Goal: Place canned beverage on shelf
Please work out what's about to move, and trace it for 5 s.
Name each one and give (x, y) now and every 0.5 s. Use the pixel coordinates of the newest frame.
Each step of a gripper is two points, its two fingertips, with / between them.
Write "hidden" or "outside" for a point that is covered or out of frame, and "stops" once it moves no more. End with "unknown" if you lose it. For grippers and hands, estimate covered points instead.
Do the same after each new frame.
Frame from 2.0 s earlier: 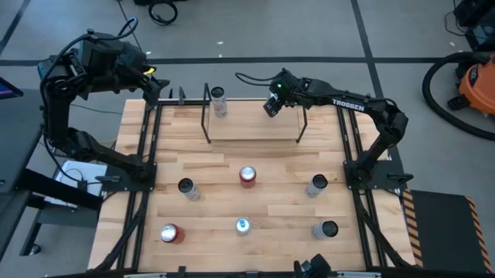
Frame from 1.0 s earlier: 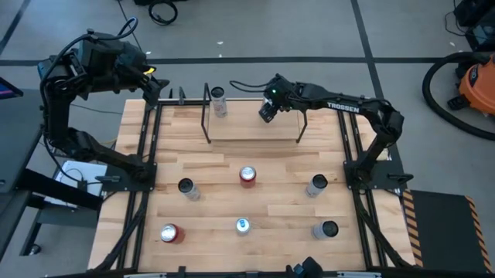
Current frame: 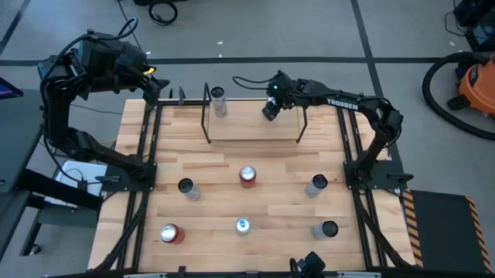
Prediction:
blue and silver slim can: (270, 108) (270, 108) (271, 107) (271, 107) (271, 107) (271, 107) (271, 107) (270, 107) (265, 107) (260, 106) (254, 105)
robot's right gripper: (268, 106)/(277, 99) (268, 106)/(278, 97) (266, 105)/(277, 94) (270, 95)/(282, 85) (281, 99)/(291, 92) (281, 101)/(287, 97) (279, 99)/(285, 96) (278, 99)/(284, 97) (273, 104)/(279, 101) (267, 102)/(272, 99) (261, 104)/(266, 102)

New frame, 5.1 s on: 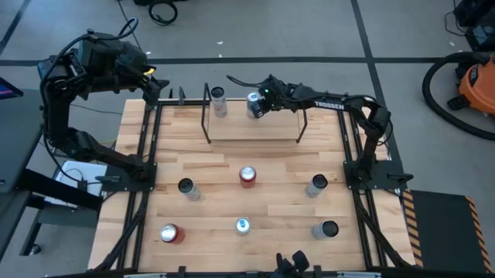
blue and silver slim can: (253, 105) (248, 106) (245, 106) stops
robot's right gripper: (259, 104)/(264, 102) (255, 103)/(260, 100) (252, 100)/(257, 98) (249, 101)/(254, 98) (247, 99)/(251, 96) (251, 91)/(255, 87) (255, 91)/(263, 84) (254, 95)/(265, 83) (248, 116)/(252, 104) (250, 152)/(252, 137) (250, 166)/(254, 149)

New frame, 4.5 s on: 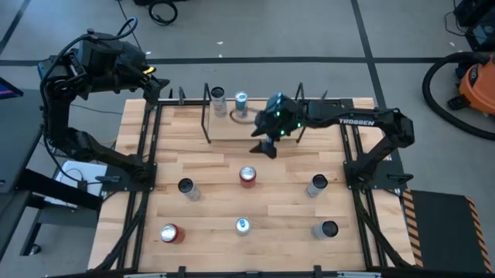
red soda can: (247, 177) (247, 177) (247, 177) (247, 177) (247, 177) (247, 177) (247, 177) (247, 177) (246, 174) (247, 155) (252, 124)
robot's left gripper: (156, 70)/(170, 81) (156, 70)/(170, 81) (156, 70)/(170, 81) (156, 70)/(170, 81) (156, 70)/(170, 81) (160, 84)/(173, 95) (166, 95)/(178, 106) (166, 104)/(177, 115) (172, 113)/(183, 123) (190, 120)/(198, 130) (199, 118)/(204, 129)
robot's right gripper: (250, 152)/(252, 137) (250, 166)/(254, 149) (250, 171)/(256, 153) (250, 176)/(254, 158) (250, 179)/(252, 161) (248, 184)/(249, 164) (246, 185)/(247, 166) (245, 185)/(247, 167) (245, 182)/(247, 166) (244, 167)/(247, 150) (249, 127)/(254, 110)

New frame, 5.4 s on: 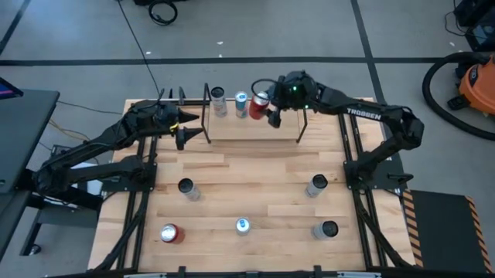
robot's right gripper: (257, 110)/(261, 94) (261, 104)/(265, 91) (260, 106)/(264, 93) (257, 107)/(262, 94) (258, 106)/(263, 93) (258, 108)/(263, 95) (260, 111)/(265, 98) (261, 113)/(266, 100) (261, 113)/(267, 99) (261, 111)/(266, 95) (266, 103)/(273, 87)

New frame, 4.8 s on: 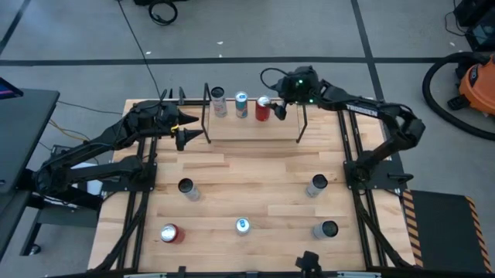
silver can with black top: (316, 185) (316, 185) (316, 185) (316, 185) (316, 185) (316, 185) (316, 185) (316, 185) (316, 185) (310, 177) (301, 159)
robot's right gripper: (264, 104)/(270, 88) (278, 115)/(283, 98) (296, 145)/(300, 127) (308, 167)/(311, 149) (317, 180)/(320, 161) (321, 186)/(323, 166) (320, 190)/(321, 169) (319, 193)/(320, 173) (319, 191)/(320, 175) (315, 188)/(315, 173) (304, 166)/(304, 151)

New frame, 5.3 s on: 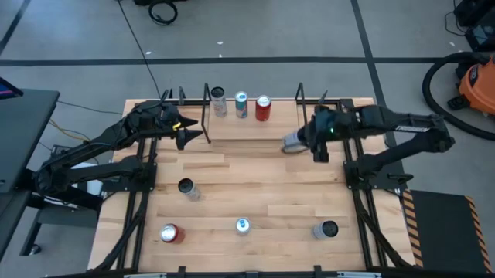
silver can with black top: (296, 139) (294, 114) (288, 105) (288, 103) (288, 104) (289, 108) stops
robot's right gripper: (301, 144)/(302, 129) (295, 120)/(298, 106) (287, 108)/(291, 95) (289, 104)/(293, 93) (289, 104)/(293, 93) (290, 106)/(293, 96) stops

